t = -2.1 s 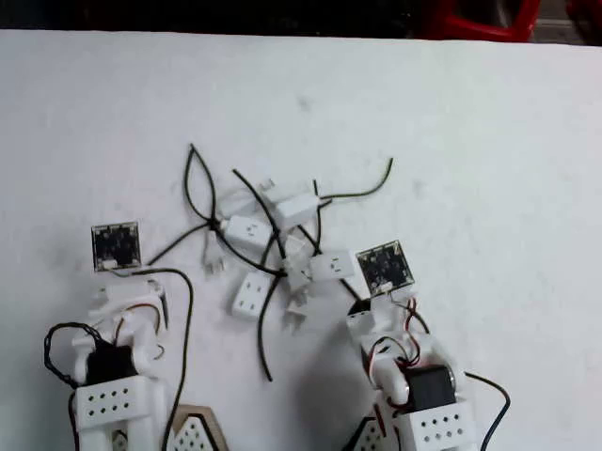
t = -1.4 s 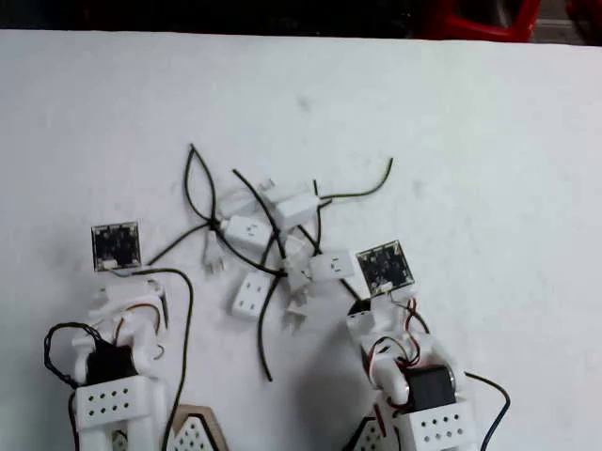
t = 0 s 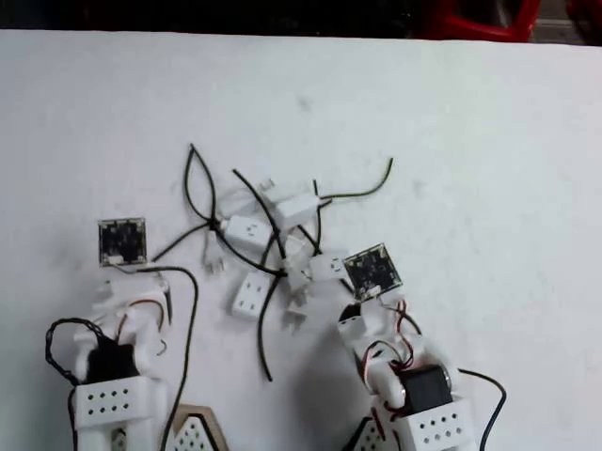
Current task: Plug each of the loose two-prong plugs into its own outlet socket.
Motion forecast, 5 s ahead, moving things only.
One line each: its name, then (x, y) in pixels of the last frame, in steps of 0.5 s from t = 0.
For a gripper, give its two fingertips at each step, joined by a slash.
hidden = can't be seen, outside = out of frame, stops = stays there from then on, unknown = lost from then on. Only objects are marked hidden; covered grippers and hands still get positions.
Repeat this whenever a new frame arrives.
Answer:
white two-prong plug with black cord: (296, 273) (296, 273) (296, 273) (296, 273) (296, 273) (296, 280) hidden hidden (387, 272) (388, 277) (389, 285)
white outlet socket with black cord: (331, 266) (331, 266) (331, 266) hidden hidden (342, 285) (331, 305) stops
right gripper: (346, 309)/(356, 305) (361, 290)/(373, 285) (329, 274)/(344, 266) (290, 269)/(315, 256) (284, 282)/(312, 270) (289, 286)/(306, 276) (341, 240)/(358, 233) (362, 247)/(379, 241) (374, 267)/(391, 261) (378, 275)/(400, 269) (380, 285)/(404, 279)

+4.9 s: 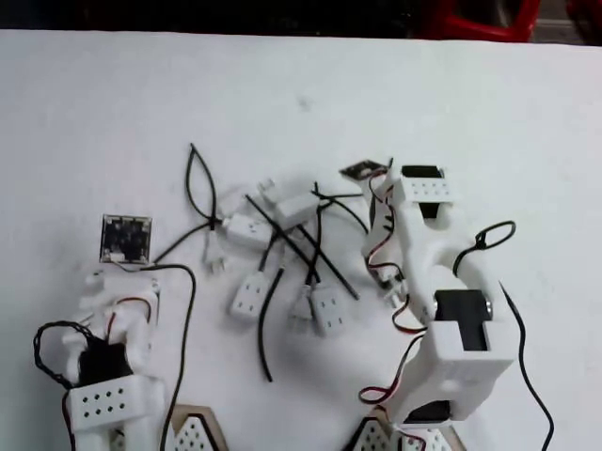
left gripper: (150, 287)/(158, 287) (150, 287)/(158, 287) (150, 287)/(158, 287) (150, 287)/(158, 287) (150, 287)/(158, 287) (149, 285)/(157, 285) (148, 263)/(159, 263) (173, 206)/(193, 213) (233, 214)/(255, 258) (255, 220)/(257, 287) (222, 239)/(225, 255)
right gripper: (379, 282)/(403, 276) (382, 298)/(407, 290) (382, 284)/(406, 279) (382, 290)/(400, 286) (382, 290)/(398, 286) (380, 285)/(396, 280) (361, 269)/(377, 261) (303, 262)/(317, 252) (279, 287)/(291, 277) (268, 292)/(281, 282) (304, 273)/(317, 264)

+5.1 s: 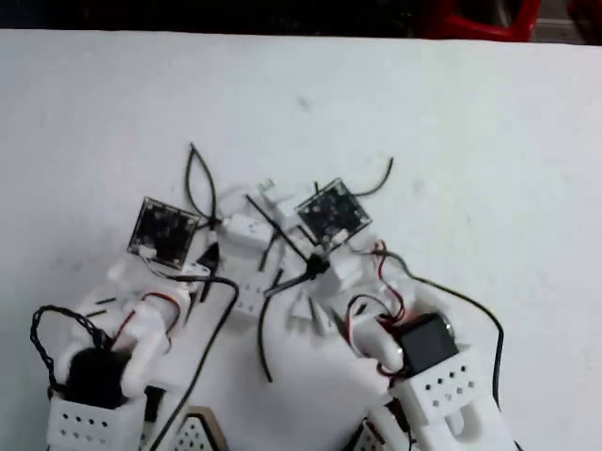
white outlet socket with black cord: (250, 296) (250, 296) hidden hidden (241, 279) hidden hidden hidden hidden hidden hidden
left gripper: (213, 243)/(217, 245) (235, 263)/(250, 277) (235, 269)/(257, 293) (232, 264)/(249, 282) (213, 258)/(231, 274) (179, 269)/(194, 276) (145, 279)/(157, 279) (132, 284)/(142, 280) stops
right gripper: (313, 268)/(326, 259) (340, 251)/(355, 244) (340, 251)/(355, 244) (339, 251)/(354, 244) (329, 254)/(344, 247) (288, 269)/(302, 260) (246, 283)/(259, 274) (229, 290)/(242, 279) stops

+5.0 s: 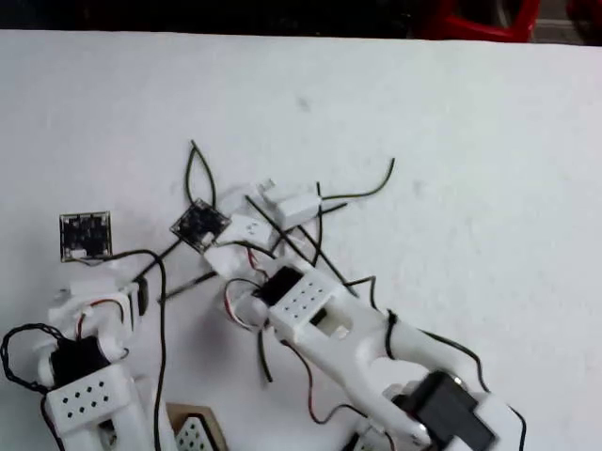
white two-prong plug with black cord: hidden hidden hidden hidden (301, 303) (301, 303) (301, 303) (301, 303) (297, 301) (299, 301) (319, 265)
white two-prong plug with black cord: (273, 194) hidden hidden hidden (288, 194) (288, 194) (288, 194) (288, 194) hidden hidden (290, 182)
white outlet socket with black cord: (298, 210) (306, 189) (310, 186) (314, 184) (317, 182) (317, 182) (317, 182) (317, 182) (317, 182) (317, 182) (323, 168)
right gripper: (233, 291)/(245, 280) (251, 252)/(264, 242) (287, 208)/(301, 201) (322, 165)/(337, 159) (340, 147)/(359, 141) (332, 168)/(360, 159) (311, 222)/(339, 213) (293, 293)/(318, 283) (291, 299)/(310, 292) (295, 295)/(311, 288) (312, 255)/(326, 248)

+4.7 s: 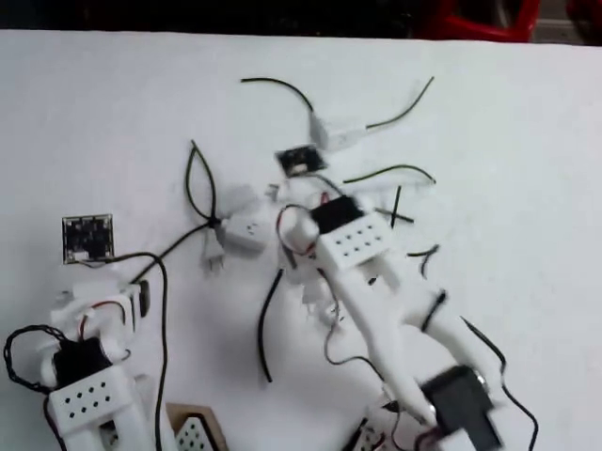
white two-prong plug with black cord: (311, 292) (324, 246) (319, 283) (317, 288) (315, 291) (315, 291) (315, 291) (315, 292) (315, 298) (321, 301) (329, 301)
white two-prong plug with black cord: (286, 194) (293, 175) stops
white outlet socket with black cord: (344, 306) (347, 307) (345, 308) (345, 308) (345, 308) (345, 308) (346, 309) (347, 311) (353, 312) (359, 314) (358, 317)
white outlet socket with black cord: (317, 182) (327, 159) (323, 157) (319, 157) stops
right gripper: (304, 280)/(318, 272) (317, 238)/(331, 232) (316, 247)/(334, 241) (304, 261)/(328, 252) (301, 274)/(327, 263) (303, 281)/(329, 270) (304, 286)/(329, 275) (302, 291)/(327, 280) (298, 305)/(320, 293) (303, 311)/(318, 300) (309, 293)/(324, 283)

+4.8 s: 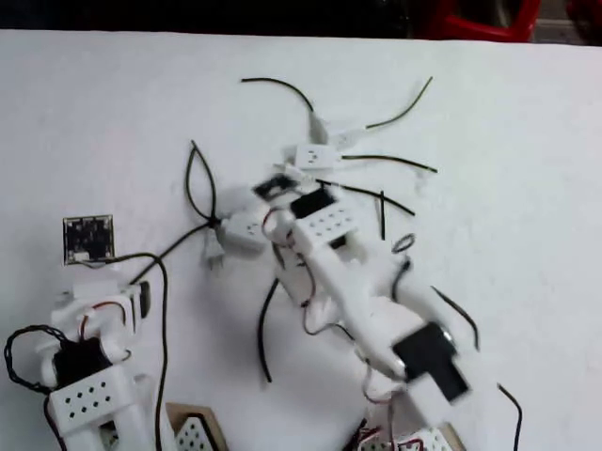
white two-prong plug with black cord: (329, 301) hidden hidden hidden hidden (344, 270) stops
right gripper: (305, 297)/(320, 287) (316, 286)/(330, 276) (326, 275)/(340, 266) (327, 269)/(342, 261) (322, 268)/(341, 258) (327, 264)/(349, 255) (328, 268)/(352, 258) (330, 271)/(354, 261) (332, 272)/(355, 262) (334, 272)/(355, 263) (328, 273)/(352, 264)

